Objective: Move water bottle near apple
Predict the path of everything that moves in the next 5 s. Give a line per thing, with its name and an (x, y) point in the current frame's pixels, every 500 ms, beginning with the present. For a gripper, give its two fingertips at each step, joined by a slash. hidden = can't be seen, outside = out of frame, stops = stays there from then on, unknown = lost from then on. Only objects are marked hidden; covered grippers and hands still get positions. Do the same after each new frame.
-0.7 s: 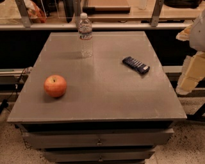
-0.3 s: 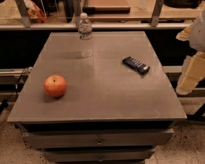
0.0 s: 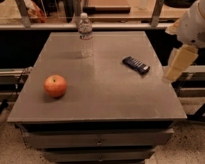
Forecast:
clear plastic water bottle: (86, 37) (86, 37) (86, 37) (86, 37) (86, 37) (86, 37) (86, 37) (83, 36) (85, 36) (92, 37) (100, 41)
robot gripper with yellow fingers: (166, 80)/(166, 31) (139, 65)/(146, 27) (124, 60)/(135, 26) (112, 58)/(125, 27) (93, 54)/(110, 29) (81, 53)/(101, 28) (72, 49)/(93, 27) (73, 42)/(87, 30) (78, 40)/(89, 31) (85, 41)/(96, 33) (92, 46)/(104, 38)

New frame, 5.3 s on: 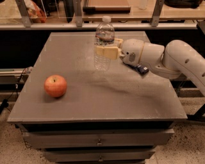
clear plastic water bottle: (104, 45) (94, 47) (84, 49) (76, 53) (70, 58) (68, 59) (68, 59) (67, 64) stops
robot gripper with yellow fingers: (96, 50)/(109, 41) (86, 53)/(99, 42) (76, 56)/(89, 44) (67, 60)/(81, 47) (61, 65)/(75, 52) (59, 66)/(73, 53) (58, 67)/(72, 53) (58, 74)/(72, 51) (62, 82)/(74, 48) (71, 80)/(84, 46) (80, 77)/(93, 44)

